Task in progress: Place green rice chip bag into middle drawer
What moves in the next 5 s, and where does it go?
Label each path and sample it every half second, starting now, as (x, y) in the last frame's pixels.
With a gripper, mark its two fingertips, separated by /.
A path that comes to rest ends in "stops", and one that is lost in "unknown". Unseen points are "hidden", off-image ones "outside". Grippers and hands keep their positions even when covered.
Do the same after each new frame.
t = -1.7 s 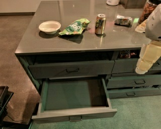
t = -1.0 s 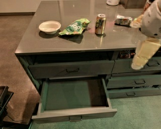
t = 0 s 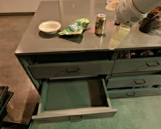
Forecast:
robot gripper: (106, 7)/(111, 48) (100, 7)/(106, 46) (95, 7)/(102, 45) (90, 7)/(97, 44) (86, 6)/(92, 42) (81, 8)/(90, 41) (78, 11)/(87, 38) (77, 18)/(82, 34) (75, 17)/(83, 37) (75, 15)/(82, 38) (74, 15)/(81, 37)

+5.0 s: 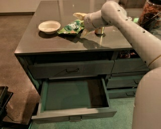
green rice chip bag: (73, 27) (73, 27) (72, 27) (71, 26) (71, 25) (71, 24) (70, 21) (71, 16) (78, 12) (84, 10) (84, 9)
white paper bowl: (50, 27) (49, 27) (49, 27) (47, 26) stops
robot gripper: (74, 15)/(81, 37) (73, 17)/(79, 36) (72, 19)/(76, 34) (72, 23)/(75, 32) (72, 25)/(75, 31) (72, 24)/(75, 29) (72, 18)/(74, 23) (73, 9)/(75, 16) (85, 4)/(84, 12) (95, 1)/(91, 11) (98, 0)/(93, 10)

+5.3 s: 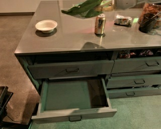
green rice chip bag: (85, 9) (91, 13) (97, 17) (100, 26) (99, 43) (93, 70) (88, 85) (86, 87) (83, 93) (80, 97) (80, 97)
robot gripper: (101, 0)/(96, 9) (105, 4)/(103, 14) (109, 8)/(110, 19) (111, 17)/(114, 28) (107, 38)/(109, 46) (99, 67)/(101, 74) (93, 84)/(95, 89) (91, 86)/(93, 91) (87, 93)/(89, 97) (83, 97)/(85, 100) (82, 97)/(84, 100)

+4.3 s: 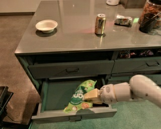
green rice chip bag: (80, 97) (80, 97) (79, 97) (79, 95) (78, 93) (75, 93) (73, 93) stops
robot gripper: (84, 97)/(86, 101) (82, 97)/(84, 100) (81, 97)/(83, 100) (80, 96)/(82, 99) (79, 94)/(81, 97) (76, 94)/(78, 97) (74, 94)/(76, 96) (74, 94)/(76, 96) (74, 94)/(76, 97) (73, 94)/(76, 97) (68, 92)/(76, 97)

